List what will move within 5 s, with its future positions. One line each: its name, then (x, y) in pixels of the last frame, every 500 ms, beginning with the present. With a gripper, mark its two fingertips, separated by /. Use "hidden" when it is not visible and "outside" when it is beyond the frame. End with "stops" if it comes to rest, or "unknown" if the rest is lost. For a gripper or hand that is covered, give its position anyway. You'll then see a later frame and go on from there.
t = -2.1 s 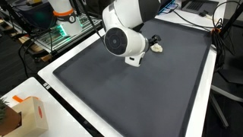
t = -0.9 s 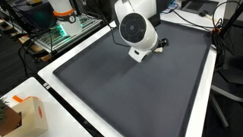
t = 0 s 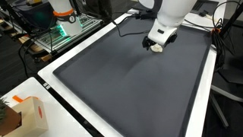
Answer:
gripper: (147, 49)/(163, 47) (150, 40)/(163, 38) (158, 36)/(165, 36) (165, 37)/(167, 39) (167, 37)/(167, 41) (165, 37)/(165, 42) (163, 37)/(165, 42) (162, 38)/(164, 42) (161, 38)/(165, 41) (164, 38)/(169, 37) (163, 33)/(170, 28)

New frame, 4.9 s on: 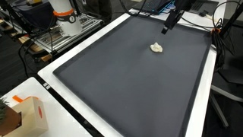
gripper: (163, 34)/(169, 30) (162, 28)/(169, 22) (161, 28)/(168, 22) (164, 37)/(164, 28) (158, 44)/(158, 35) (157, 49)/(157, 40) (156, 52)/(156, 42) (156, 51)/(156, 47) (156, 49)/(156, 48) (156, 49)/(156, 48) (157, 51)/(156, 46)

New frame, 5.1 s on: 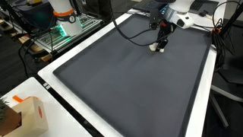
gripper: (157, 51)/(156, 45) (161, 48)/(160, 39) (164, 42)/(168, 34) (155, 46)/(167, 38) (143, 51)/(158, 45) (141, 50)/(157, 46) (145, 49)/(161, 48) (143, 51)/(158, 50) (143, 50)/(158, 49) (145, 49)/(161, 47) (147, 50)/(163, 47)

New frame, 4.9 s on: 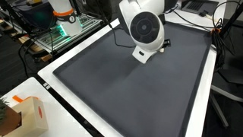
gripper: (146, 50)/(162, 47) (153, 53)/(167, 48) (160, 51)/(170, 45) (166, 45)/(171, 39) (172, 41)/(170, 38) (171, 39)/(167, 39) (166, 39)/(165, 40) (162, 37)/(162, 40) (158, 36)/(159, 39) (155, 36)/(157, 40) (156, 37)/(157, 39)

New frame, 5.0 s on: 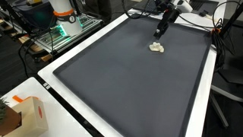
gripper: (156, 37)/(157, 39) (158, 37)/(161, 37) (160, 34)/(166, 32) (164, 27)/(172, 22) (165, 24)/(174, 19) (162, 29)/(174, 25) (158, 38)/(173, 36) (154, 41)/(169, 41) (150, 43)/(165, 44) (149, 46)/(164, 46) (149, 48)/(162, 48)

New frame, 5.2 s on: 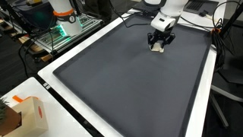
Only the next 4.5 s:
gripper: (151, 49)/(161, 49) (155, 49)/(158, 49) (155, 49)/(158, 49) (155, 49)/(158, 49) (151, 48)/(162, 48) (152, 45)/(166, 44) (156, 41)/(170, 36) (157, 41)/(169, 30) (150, 46)/(162, 33) (144, 49)/(156, 38)

